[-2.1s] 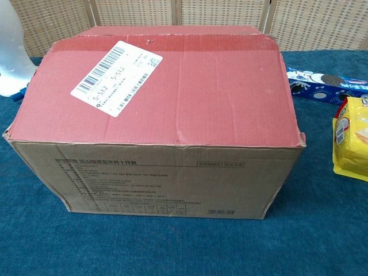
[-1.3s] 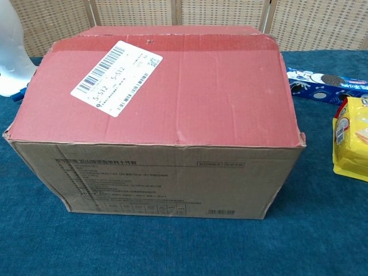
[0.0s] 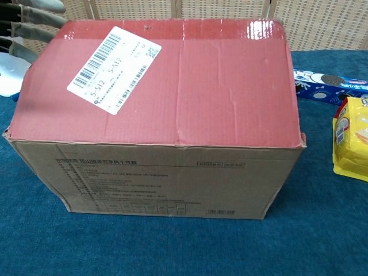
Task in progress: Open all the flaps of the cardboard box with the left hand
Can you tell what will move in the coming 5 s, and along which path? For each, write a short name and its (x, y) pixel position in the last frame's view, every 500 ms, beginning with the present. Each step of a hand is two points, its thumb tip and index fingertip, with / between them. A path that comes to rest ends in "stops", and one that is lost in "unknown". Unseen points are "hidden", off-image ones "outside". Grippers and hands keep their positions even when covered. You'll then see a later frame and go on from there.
cardboard box with red flaps: (158, 116) (156, 103) (165, 102) (171, 105) (166, 129) (156, 158) stops
five-fingered robot hand: (37, 0)/(64, 9) outside outside outside (62, 25)/(47, 71) (71, 56)/(58, 96) (62, 9)/(83, 18) (53, 12)/(71, 1) (67, 40)/(81, 0) (85, 49)/(98, 0) (96, 40)/(109, 0)

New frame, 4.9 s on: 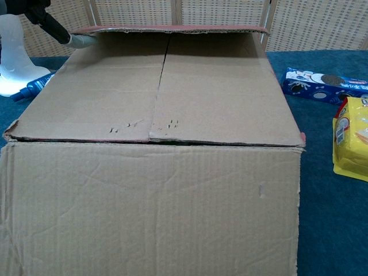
cardboard box with red flaps: (156, 158) (157, 152) (157, 152) (157, 152) (157, 154) (157, 154) (157, 154) (157, 154) (157, 154) (157, 153) (162, 150)
five-fingered robot hand: (96, 40)/(109, 0) outside outside outside outside (119, 15)/(141, 0) (133, 42)/(158, 0) (155, 58)/(182, 0) (176, 56)/(201, 0) (210, 20)/(226, 0) outside

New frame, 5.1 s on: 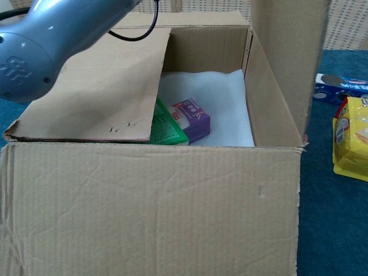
cardboard box with red flaps: (163, 149) (167, 147) (169, 146) (171, 146) (168, 150) (166, 152) stops
five-fingered robot hand: outside (268, 0)/(282, 0) outside outside (281, 6)/(282, 0) (227, 13)/(230, 0) (186, 32)/(190, 10) (192, 51)/(190, 31) (210, 67)/(198, 54) (213, 86)/(197, 72) (209, 91)/(182, 77)

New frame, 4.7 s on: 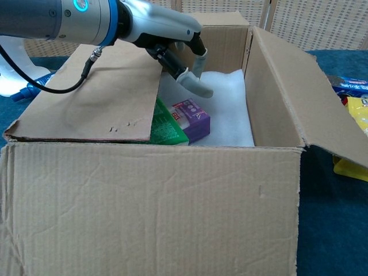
five-fingered robot hand: (212, 94)/(195, 78) (207, 89)/(173, 77) (199, 79)/(159, 63) (206, 75)/(178, 54) (208, 85)/(177, 67) (200, 86)/(161, 67) (190, 69)/(149, 49) (171, 31)/(125, 20) outside (148, 1)/(144, 0) (192, 44)/(179, 34)

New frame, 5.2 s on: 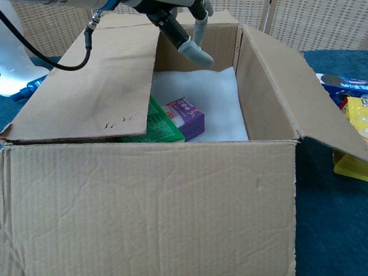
cardboard box with red flaps: (161, 151) (161, 151) (161, 151) (160, 151) (158, 151) (157, 149) (154, 146) (154, 147) (156, 149) stops
five-fingered robot hand: (212, 63)/(194, 49) (211, 76)/(189, 55) (206, 86)/(186, 66) (202, 81)/(179, 61) (196, 55)/(173, 35) (176, 10)/(151, 2) outside outside outside (13, 6)/(3, 0) outside

